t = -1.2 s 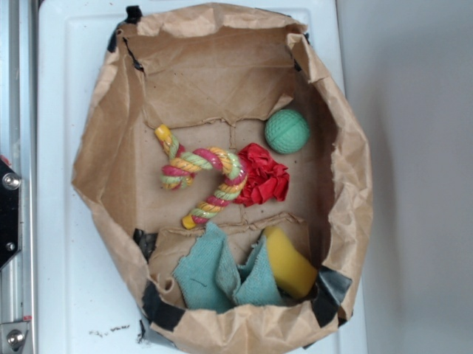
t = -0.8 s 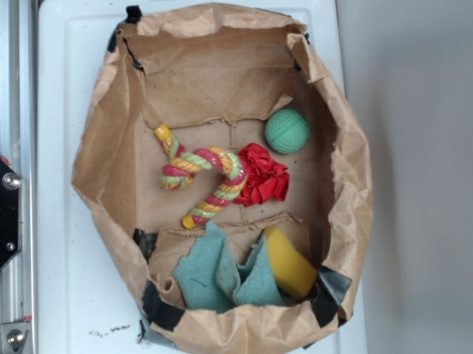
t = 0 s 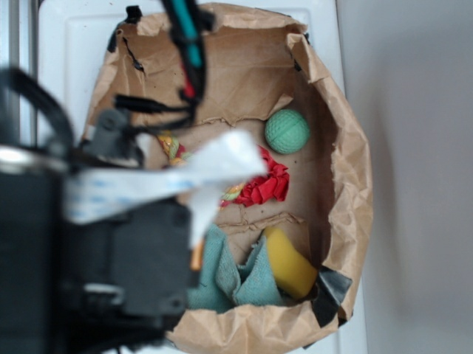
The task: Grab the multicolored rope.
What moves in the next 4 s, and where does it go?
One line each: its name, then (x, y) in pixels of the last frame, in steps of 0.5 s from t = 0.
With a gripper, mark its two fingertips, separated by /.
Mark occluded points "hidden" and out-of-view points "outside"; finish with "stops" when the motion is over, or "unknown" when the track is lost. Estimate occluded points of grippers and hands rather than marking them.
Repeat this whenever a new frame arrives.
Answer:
multicolored twisted rope: (204, 174) hidden hidden hidden (204, 174) (204, 174) (204, 174) (207, 174) (217, 171)
red crumpled paper: (262, 175) hidden hidden hidden (262, 175) (262, 175) (262, 175) (264, 177) (268, 182)
robot's right gripper: (174, 173)/(163, 278) (224, 132)/(221, 223) (225, 131)/(222, 222) (247, 124)/(248, 209) (261, 104)/(266, 182) (243, 107)/(244, 178) (209, 127)/(206, 195) (208, 141)/(207, 180) (213, 139)/(213, 172)

